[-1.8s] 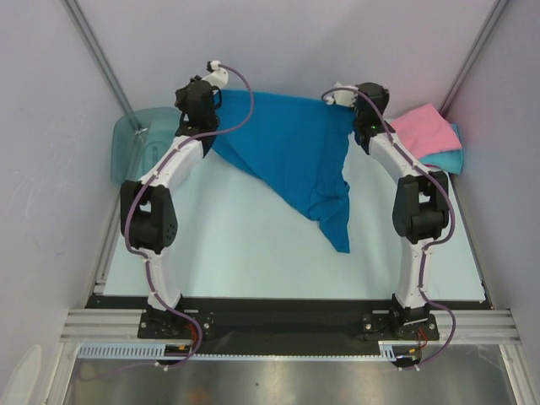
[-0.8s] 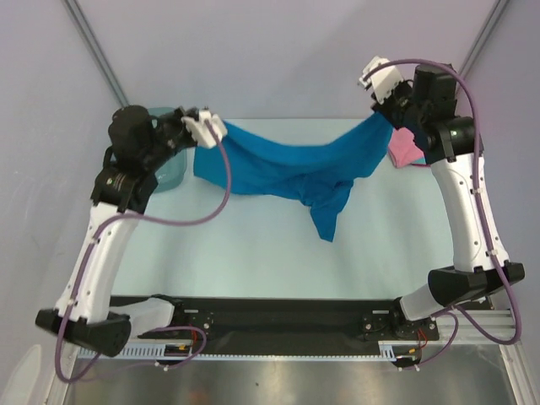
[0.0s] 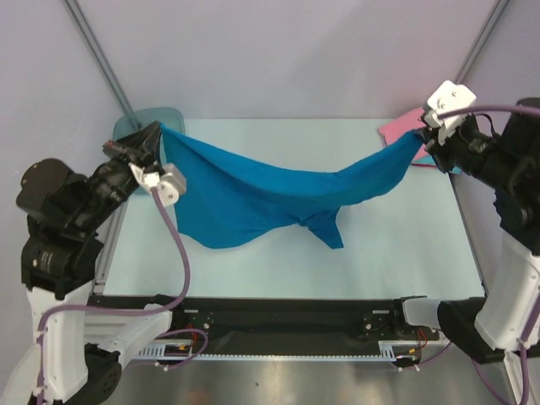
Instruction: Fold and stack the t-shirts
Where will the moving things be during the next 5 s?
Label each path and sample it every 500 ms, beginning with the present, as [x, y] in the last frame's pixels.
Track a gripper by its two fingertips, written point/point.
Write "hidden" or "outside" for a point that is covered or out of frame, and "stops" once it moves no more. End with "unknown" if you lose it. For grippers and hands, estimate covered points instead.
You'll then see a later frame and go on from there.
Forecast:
blue t-shirt: [278, 193] [292, 211] [285, 188] [281, 184] stops
robot's left gripper: [162, 122]/[162, 122] [202, 127]/[202, 127] [216, 99]/[216, 99] [213, 117]/[213, 117] [208, 111]/[208, 111] [201, 98]/[204, 111] [199, 101]/[205, 122] [227, 160]/[224, 185] [229, 178]/[225, 203] [218, 200]/[219, 227] [216, 195]/[218, 222]
robot's right gripper: [416, 130]/[416, 130] [386, 120]/[386, 120] [367, 114]/[367, 114] [363, 115]/[363, 115] [359, 111]/[359, 111] [350, 118]/[364, 101] [357, 123]/[373, 100] [347, 207]/[350, 186] [344, 206]/[345, 185] [342, 216]/[342, 197] [339, 231]/[338, 215]

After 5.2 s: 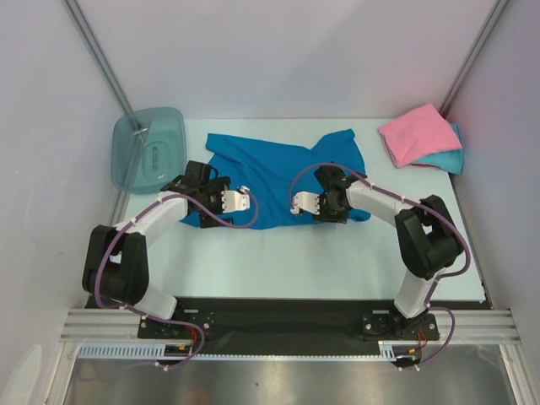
blue t-shirt: [280, 182] [280, 182] [279, 181] [275, 174] [273, 170] [273, 170] [273, 170] [273, 170] [275, 171] [278, 171] [282, 172]
robot's left gripper: [216, 194]/[218, 221] [216, 194]/[218, 221] [216, 193]/[219, 220] [219, 189]/[222, 215] [220, 183]/[224, 210] [218, 179]/[224, 205] [217, 170]/[226, 196] [218, 169]/[227, 195] [218, 169]/[228, 194] [220, 167]/[229, 192] [224, 178]/[223, 204]
robot's right gripper: [335, 222]/[335, 214] [334, 221]/[334, 209] [336, 202]/[336, 202] [329, 154]/[329, 154] [325, 153]/[327, 137] [335, 165]/[339, 151] [334, 214]/[336, 205] [328, 200]/[329, 197] [327, 178]/[327, 178] [371, 158]/[371, 158] [361, 165]/[361, 165]

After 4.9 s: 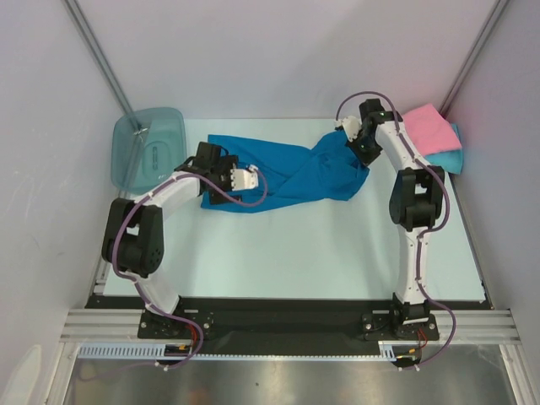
robot's left gripper: [223, 170]/[225, 197] [228, 160]/[229, 182] [214, 182]/[217, 200] [205, 196]/[206, 204] [205, 199]/[205, 199] [204, 175]/[204, 175] [204, 176]/[204, 176] [209, 177]/[209, 177] [208, 177]/[208, 177] [212, 177]/[212, 177] [213, 175]/[213, 175]
robot's right gripper: [363, 167]/[363, 167] [357, 165]/[357, 165] [356, 166]/[356, 166] [352, 166]/[352, 166] [352, 166]/[352, 166] [352, 166]/[352, 166] [365, 166]/[365, 166] [373, 163]/[378, 156] [385, 184]/[388, 175] [380, 183]/[381, 172] [373, 176]/[373, 176]

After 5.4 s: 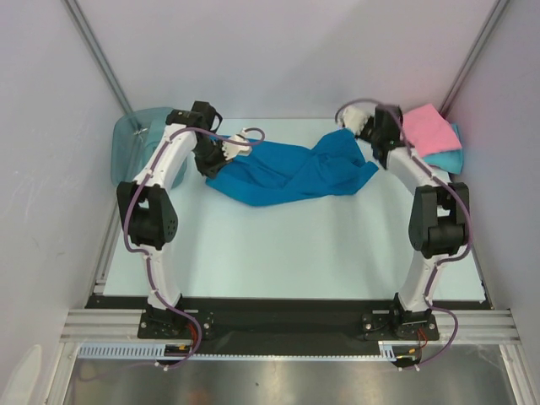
blue t-shirt: [287, 170] [287, 170] [287, 170] [287, 170] [286, 169] [286, 169] [287, 168] [285, 163] [287, 157] [291, 154] [290, 168]
robot's left gripper: [214, 178]/[214, 178] [218, 176]/[218, 176] [218, 175]/[218, 175] [215, 176]/[215, 176] [211, 175]/[211, 175] [211, 175]/[211, 175] [211, 175]/[211, 175] [198, 149]/[198, 149] [189, 127]/[189, 127] [186, 123]/[186, 123] [193, 153]/[193, 153]
robot's right gripper: [377, 128]/[377, 128] [378, 152]/[384, 149] [376, 175]/[385, 173] [375, 172]/[384, 171] [372, 168]/[379, 166] [366, 172]/[372, 171] [372, 162]/[372, 162] [387, 151]/[387, 151] [397, 152]/[397, 152] [396, 132]/[396, 132] [370, 190]/[370, 190]

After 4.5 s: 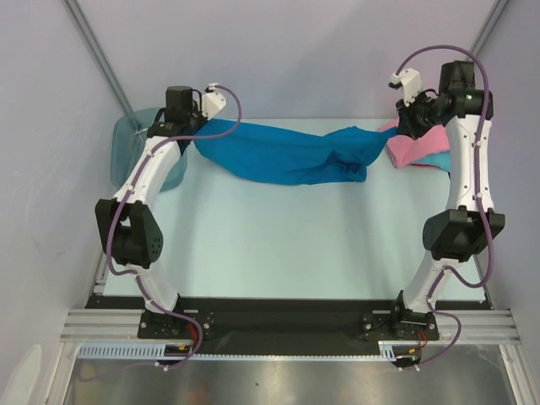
blue t-shirt: [291, 153] [290, 167] [289, 185] [288, 195] [287, 202] [289, 208] stops
robot's left gripper: [186, 121]/[186, 121] [193, 150]/[193, 150] [202, 209]/[202, 209] [196, 234]/[196, 234] [190, 250]/[190, 250] [190, 223]/[182, 248] [204, 171]/[204, 171] [217, 161]/[217, 161] [217, 162]/[217, 162] [218, 169]/[218, 169] [212, 164]/[212, 164]
robot's right gripper: [397, 131]/[397, 131] [372, 185]/[372, 185] [370, 244]/[370, 244] [375, 272]/[375, 272] [382, 283]/[382, 283] [383, 272]/[380, 251] [368, 177]/[368, 177] [356, 143]/[356, 143] [345, 156]/[345, 156] [353, 163]/[353, 163] [360, 150]/[360, 150]

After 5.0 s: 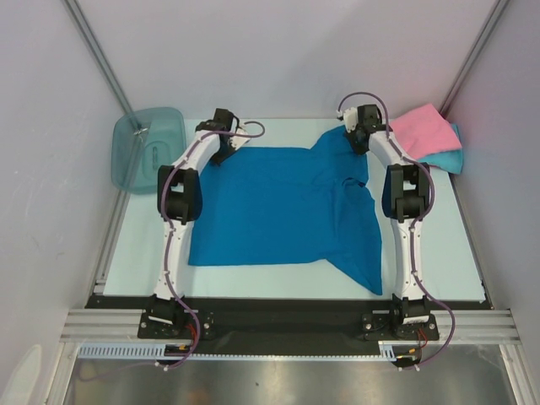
blue t-shirt: [289, 208] [292, 202] [292, 202] [292, 202] [292, 202] [292, 202] [294, 201] [297, 198] [302, 195] stops
robot's left gripper: [213, 164]/[213, 164] [208, 154]/[208, 154] [205, 148]/[205, 148] [211, 139]/[211, 139] [222, 174]/[222, 174] [223, 175]/[223, 175] [220, 171]/[220, 171] [213, 163]/[213, 163] [210, 154]/[215, 162] [200, 125]/[213, 147] [215, 187]/[214, 211]
robot's right gripper: [359, 151]/[359, 151] [365, 139]/[365, 139] [361, 135]/[362, 134] [370, 131]/[370, 131] [368, 164]/[368, 164] [364, 168]/[364, 168] [368, 166]/[368, 166] [379, 153]/[379, 153] [370, 157]/[382, 146] [371, 153]/[385, 139] [356, 217]/[361, 202]

